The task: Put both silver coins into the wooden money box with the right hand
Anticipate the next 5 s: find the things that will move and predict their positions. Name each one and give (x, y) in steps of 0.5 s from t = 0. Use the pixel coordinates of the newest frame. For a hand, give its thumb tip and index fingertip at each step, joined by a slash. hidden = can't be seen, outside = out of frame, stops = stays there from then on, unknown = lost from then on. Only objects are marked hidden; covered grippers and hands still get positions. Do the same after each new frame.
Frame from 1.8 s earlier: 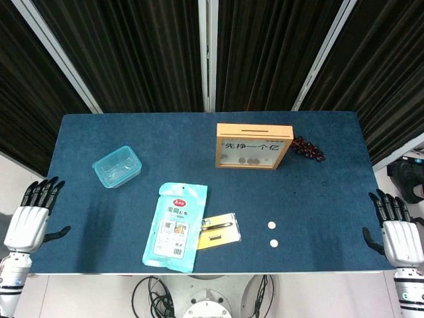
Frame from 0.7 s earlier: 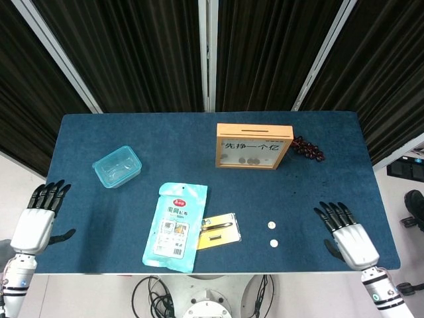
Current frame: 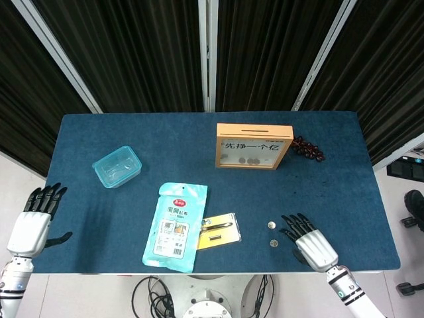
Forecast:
silver coin: (274, 243) (274, 243) (274, 243) (274, 243) (274, 243) (276, 246) (280, 249) (279, 249) (278, 250) (283, 236) (287, 209)
right robot hand: (294, 250)/(279, 231) (286, 252)/(274, 235) (283, 252)/(273, 238) (282, 251)/(273, 238) (280, 250)/(272, 239) (278, 248)/(275, 242) (281, 250)/(276, 241) (280, 250)/(272, 237) (279, 251)/(275, 245) (284, 238)/(282, 233) (289, 211)/(287, 206)

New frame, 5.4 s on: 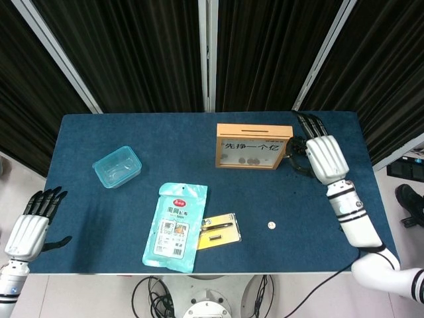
silver coin: (286, 156) (263, 136) (256, 131) (256, 131) (255, 146) (254, 161) stops
right robot hand: (289, 159)/(287, 153) (265, 136)/(263, 132) (258, 133)/(256, 128) (258, 132)/(257, 128) (259, 133)/(260, 115) (264, 138)/(264, 105) (286, 170)/(278, 133) (313, 215)/(304, 184) (306, 232)/(295, 203) (291, 234)/(278, 207) (281, 234)/(272, 215)

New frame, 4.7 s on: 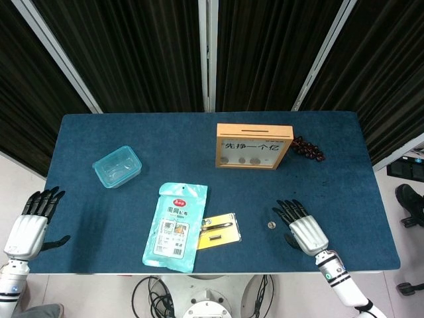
right robot hand: (286, 235)/(272, 209) (279, 233)/(272, 219) (278, 233)/(271, 222) (279, 233)/(271, 222) (279, 233)/(271, 222) (277, 232)/(270, 221) (277, 231)/(270, 221) (276, 229)/(271, 222) (275, 226)/(271, 221) (274, 227)/(269, 221) (274, 229)/(265, 216)

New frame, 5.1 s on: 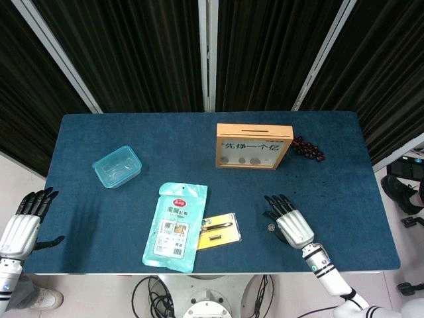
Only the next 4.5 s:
silver coin: (271, 227) (269, 228) (272, 218) (279, 192) (274, 152) (264, 129) (259, 129) (258, 131) (258, 131) (252, 147)
right robot hand: (274, 229)/(264, 215) (271, 230)/(266, 223) (273, 220)/(270, 215) (280, 194)/(279, 189) (276, 153)/(275, 149) (266, 130)/(264, 126) (261, 130)/(259, 126) (260, 132)/(259, 128) (260, 131)/(259, 127) (262, 133)/(263, 115)

